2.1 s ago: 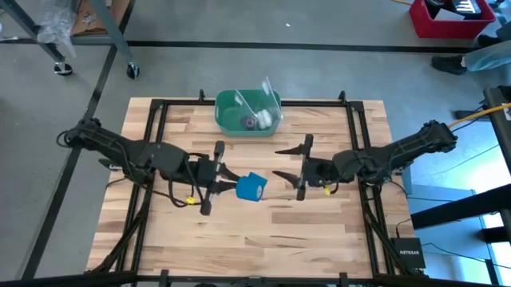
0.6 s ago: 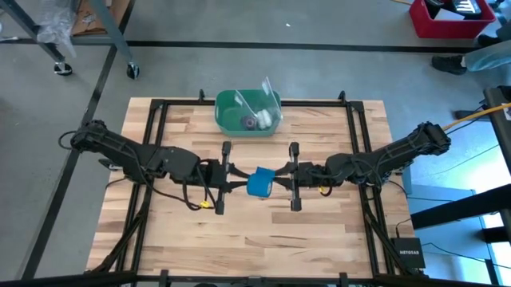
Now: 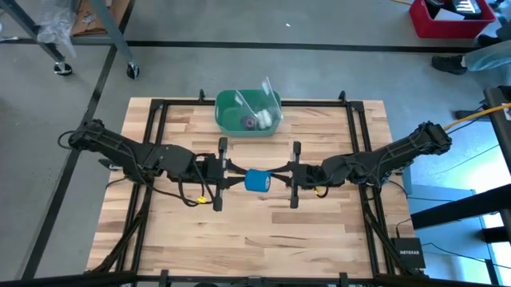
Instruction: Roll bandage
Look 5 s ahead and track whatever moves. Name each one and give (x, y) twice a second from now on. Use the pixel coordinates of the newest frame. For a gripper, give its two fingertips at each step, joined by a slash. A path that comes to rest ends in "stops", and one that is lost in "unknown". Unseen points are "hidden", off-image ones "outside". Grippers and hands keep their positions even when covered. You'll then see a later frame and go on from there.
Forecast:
blue bandage roll: (257, 180) (262, 170) (264, 171) (265, 174) (266, 175) (266, 174) (255, 175) (240, 177) (227, 178) hidden hidden
robot's left gripper: (255, 176)/(255, 177) (257, 163)/(257, 165) (261, 162)/(261, 163) (261, 164)/(261, 165) (263, 168)/(263, 169) (262, 167)/(262, 168) (261, 168)/(261, 169) (236, 168)/(236, 169) (216, 174)/(216, 174) (225, 169)/(227, 176) (231, 171)/(234, 178)
robot's right gripper: (264, 173)/(264, 173) (265, 177)/(265, 177) (265, 185)/(265, 185) (266, 190)/(266, 189) (265, 188)/(265, 187) (267, 194)/(265, 183) (276, 207)/(272, 196) (292, 191)/(292, 182) (285, 192)/(286, 182) (289, 193)/(288, 184) (293, 199)/(291, 190)

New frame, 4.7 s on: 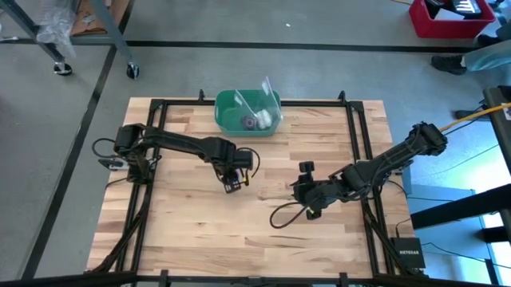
clear plastic zip bag: hidden hidden hidden hidden hidden hidden hidden (351, 218) (347, 220) (342, 222) (336, 224)
robot's left gripper: (228, 169)/(230, 176) (235, 173)/(238, 178) (249, 173)/(251, 177) (266, 180)/(268, 183) (269, 182)/(272, 186) (269, 177)/(272, 180) (269, 176)/(271, 180) (269, 176)/(271, 180) (269, 177)/(270, 181) (263, 177)/(263, 185) (261, 179)/(261, 187)
robot's right gripper: (292, 195)/(291, 186) (288, 199)/(287, 191) (269, 189)/(269, 180) (269, 189)/(268, 180) (269, 189)/(268, 181) (269, 189)/(268, 180) (269, 189)/(268, 180) (269, 189)/(268, 181) (269, 189)/(268, 181) (264, 189)/(263, 180) (261, 186)/(263, 178)

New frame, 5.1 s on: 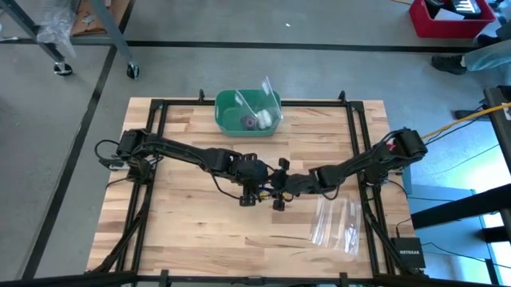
blue bandage roll: hidden (252, 202) (250, 217) (250, 215) (251, 210) (252, 215) stops
clear plastic zip bag: (336, 224) (336, 224) (336, 223) (312, 214) (286, 204) (286, 204) (287, 201) (288, 197) (290, 194) stops
robot's left gripper: (260, 180)/(260, 188) (253, 185)/(253, 193) (265, 192)/(265, 200) (260, 192)/(260, 200) (265, 182)/(265, 189) (271, 190)/(271, 197) (271, 200)/(271, 207) (270, 178)/(270, 185) (268, 192)/(268, 199) (266, 187)/(265, 194) (263, 169)/(265, 175)
robot's right gripper: (260, 187)/(262, 179) (273, 196)/(273, 188) (334, 219)/(335, 211) (315, 214)/(315, 207) (283, 198)/(283, 190) (306, 204)/(309, 197) (303, 184)/(306, 177) (298, 185)/(300, 178) (304, 186)/(308, 179) (294, 178)/(296, 171) (289, 179)/(292, 172)

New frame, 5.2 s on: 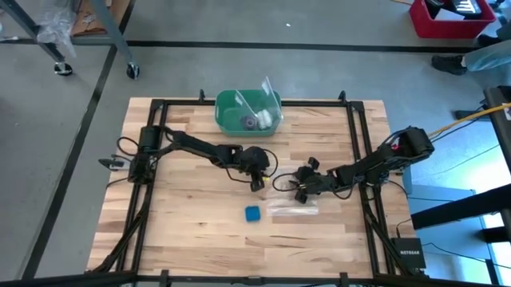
clear plastic zip bag: (291, 191) (288, 192) (287, 193) (287, 194) (287, 195) (286, 195) (284, 196) (285, 195) (279, 192) (270, 189) (268, 189)
robot's left gripper: (264, 170)/(265, 176) (265, 160)/(266, 166) (259, 169)/(260, 175) (262, 169)/(263, 175) (258, 175)/(258, 176) (259, 172)/(259, 172) (259, 177)/(259, 177) stops
robot's right gripper: (290, 181)/(292, 174) (287, 184)/(289, 177) (287, 184)/(289, 177) (286, 184)/(289, 177) (286, 184)/(289, 177) (278, 191)/(278, 184) (263, 173)/(264, 164) (265, 184)/(266, 175) stops

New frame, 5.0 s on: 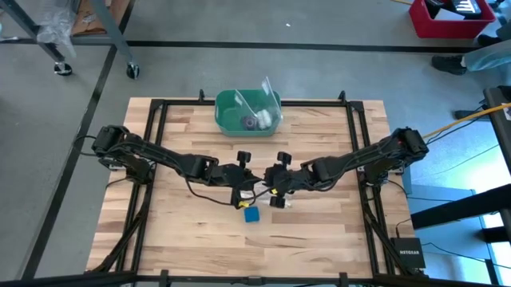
robot's left gripper: (260, 180)/(260, 180) (260, 180)/(260, 180) (259, 180)/(259, 180) (261, 179)/(260, 183) (263, 180)/(262, 186) (266, 182)/(266, 184) (266, 183)/(266, 183) (264, 183)/(264, 183) (266, 184)/(266, 185) (269, 182)/(267, 190) (270, 181)/(269, 185)
robot's right gripper: (263, 183)/(265, 175) (261, 183)/(262, 179) (268, 182)/(268, 179) (268, 183)/(268, 181) stops

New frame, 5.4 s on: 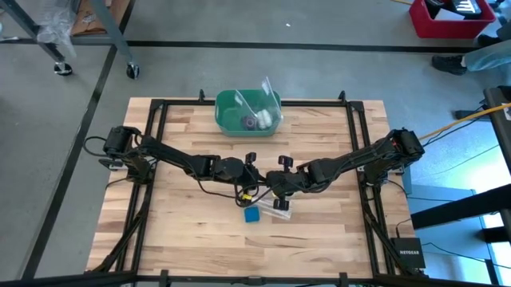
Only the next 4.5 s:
clear plastic zip bag: (271, 195) (282, 199) (288, 197) (296, 195) (289, 196) (286, 198) (287, 197) (288, 193) (284, 195) (280, 197)
robot's left gripper: (269, 183)/(269, 183) (265, 180)/(265, 180) (258, 175)/(258, 175) (258, 173)/(258, 173) (270, 179)/(269, 188) (269, 175)/(269, 182) (260, 181)/(260, 181) (251, 176)/(251, 177) (260, 169)/(260, 177) (265, 181)/(264, 190)
robot's right gripper: (270, 185)/(270, 183) (274, 184)/(274, 182) (290, 184)/(290, 182) (299, 181)/(299, 179) (292, 182)/(292, 180) (288, 183)/(288, 181) (293, 183)/(293, 180) (297, 181)/(298, 179) (287, 188)/(288, 186) (277, 189)/(278, 187)

